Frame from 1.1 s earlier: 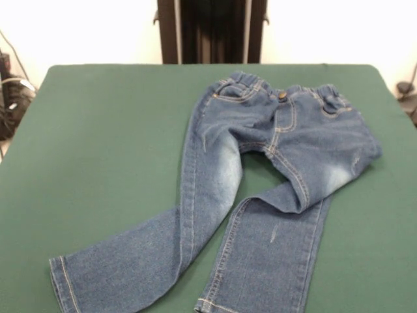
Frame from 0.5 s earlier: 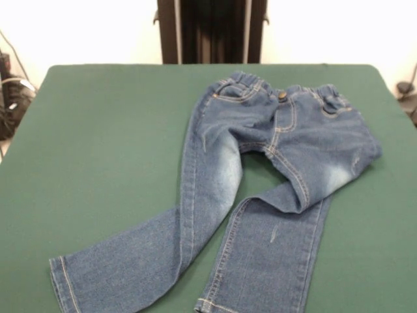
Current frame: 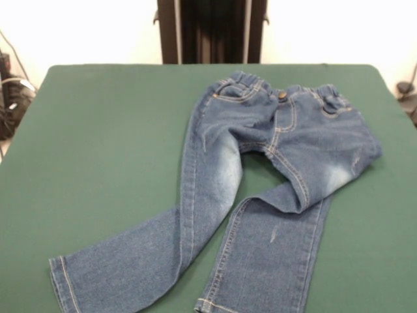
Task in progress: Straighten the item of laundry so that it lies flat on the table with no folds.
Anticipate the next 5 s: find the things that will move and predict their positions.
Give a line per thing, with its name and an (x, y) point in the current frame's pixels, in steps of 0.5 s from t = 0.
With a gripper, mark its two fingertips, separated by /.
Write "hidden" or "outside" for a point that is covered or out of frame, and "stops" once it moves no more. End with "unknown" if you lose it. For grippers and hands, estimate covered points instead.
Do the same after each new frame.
gripper: outside outside outside (85, 198)/(58, 184) (163, 247)/(132, 231) (151, 296)/(125, 276) outside/(77, 309) outside outside outside outside

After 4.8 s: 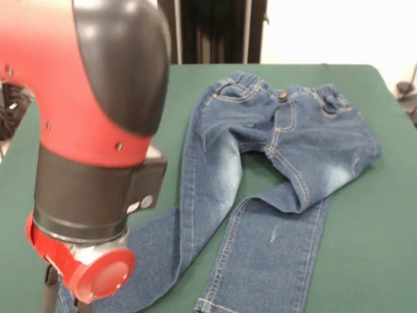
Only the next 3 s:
gripper: outside outside/(45, 311) outside outside outside outside outside

